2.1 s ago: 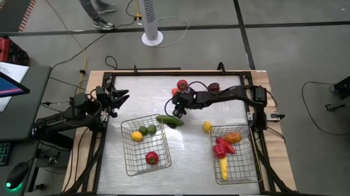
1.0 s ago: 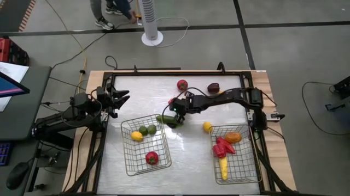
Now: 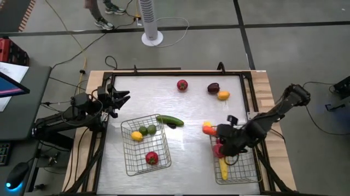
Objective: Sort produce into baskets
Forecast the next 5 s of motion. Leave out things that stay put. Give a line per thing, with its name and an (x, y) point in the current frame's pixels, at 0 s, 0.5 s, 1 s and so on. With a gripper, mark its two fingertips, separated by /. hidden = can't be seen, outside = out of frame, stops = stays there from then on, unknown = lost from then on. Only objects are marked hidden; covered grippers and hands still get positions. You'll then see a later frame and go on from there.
orange carrot: (213, 132) (224, 141) stops
yellow lemon: (207, 127) (207, 127) (207, 127) (207, 127) (207, 127) (207, 127) (207, 126) (207, 126) (208, 126) (208, 123) (196, 127)
robot's right gripper: (215, 136)/(216, 131) (223, 140)/(227, 133) (213, 123)/(218, 115) (203, 122)/(206, 115) (205, 126)/(207, 118) (201, 123)/(201, 115) (197, 122)/(199, 110) (198, 131)/(198, 119) (205, 132)/(206, 119) (207, 128)/(207, 119) (204, 125)/(205, 117)

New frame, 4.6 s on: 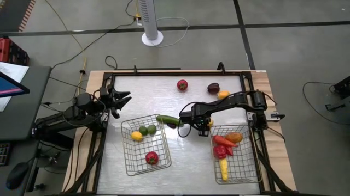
yellow lemon: (208, 122) (193, 128) (177, 134) (162, 140) (156, 139) (150, 138) (147, 138) stops
green cucumber: (170, 120) (170, 120) (170, 120) (170, 120) hidden (170, 120) (170, 120) (170, 121) (170, 121) (170, 120) (185, 125)
small dark oblong piece: (171, 125) hidden hidden hidden hidden hidden (171, 125) (171, 125) (170, 125) (164, 136) (163, 139)
robot's right gripper: (207, 127)/(207, 119) (202, 124)/(203, 117) (188, 131)/(188, 122) (160, 145)/(158, 135) (152, 147)/(150, 135) (165, 129)/(166, 115) (170, 122)/(174, 110) (169, 127)/(172, 116) (171, 128)/(173, 118) (172, 123)/(173, 119) (179, 115)/(181, 110)

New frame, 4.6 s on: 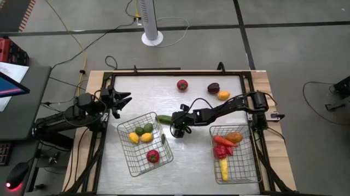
green cucumber: (170, 120) (189, 126) (208, 132) (224, 137) (227, 136) stops
orange mango: (223, 95) (223, 95) (223, 95) (223, 95) (223, 95) hidden hidden (223, 95) (223, 96) (217, 101) (182, 122)
robot's right gripper: (172, 123)/(174, 118) (184, 117)/(186, 111) (211, 138)/(212, 131) (229, 141)/(232, 134) (223, 125)/(230, 118) (218, 102)/(224, 95) (220, 99)/(225, 92) (218, 98)/(225, 89) (221, 103)/(226, 94) (213, 109)/(218, 103) (175, 129)/(175, 121)

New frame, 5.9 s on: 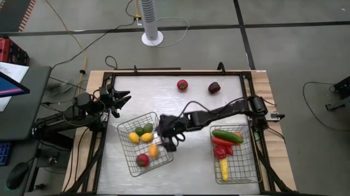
red tomato: (182, 85) (182, 85) (182, 85) (187, 89) (195, 92) (199, 99) (203, 101) (207, 101) (208, 100) hidden hidden
robot's right gripper: (156, 147)/(154, 133) (163, 103)/(167, 92) (174, 83)/(180, 74) (179, 90)/(185, 82) (184, 93)/(190, 86) (188, 98)/(192, 90) (197, 103)/(201, 93) (200, 103)/(206, 93) (204, 104)/(210, 93) (208, 103)/(213, 92) (201, 101)/(205, 91)

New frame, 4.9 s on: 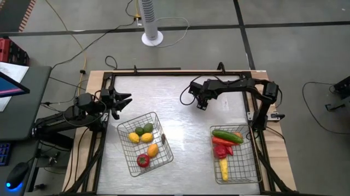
red tomato: hidden hidden hidden (160, 136) (158, 143) (156, 144) stops
dark purple fruit: hidden hidden hidden (214, 88) (214, 88) hidden hidden hidden hidden (192, 104) (177, 133)
robot's right gripper: (203, 101)/(207, 90) (199, 100)/(203, 91) (180, 116)/(182, 106) (162, 143)/(161, 129) (159, 147)/(157, 130) (191, 106)/(196, 93) (207, 92)/(215, 83) (210, 90)/(219, 83) (209, 94)/(218, 86) (198, 104)/(205, 96) (174, 141)/(172, 127)

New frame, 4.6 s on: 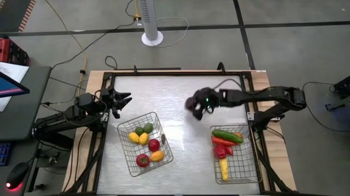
dark purple fruit: (192, 104) (173, 141) (166, 146) (161, 143) (159, 140) (157, 135) (156, 132) (155, 131) (155, 132) (156, 146) (156, 158)
robot's left gripper: (131, 94)/(132, 98) (131, 94)/(132, 98) (131, 94)/(132, 98) (131, 94)/(132, 98) (131, 94)/(132, 98) (132, 97)/(132, 100) (139, 104)/(139, 108) (146, 118)/(147, 123) (156, 126)/(157, 132) (154, 131)/(155, 137) (151, 141)/(151, 147)
robot's right gripper: (190, 109)/(195, 100) (173, 147)/(169, 134) (167, 160)/(159, 147) (162, 151)/(158, 137) (161, 150)/(157, 135) (159, 142)/(157, 126) (158, 141)/(155, 125) (157, 136)/(155, 120) (155, 141)/(153, 125) (157, 144)/(154, 128) (160, 146)/(155, 130)

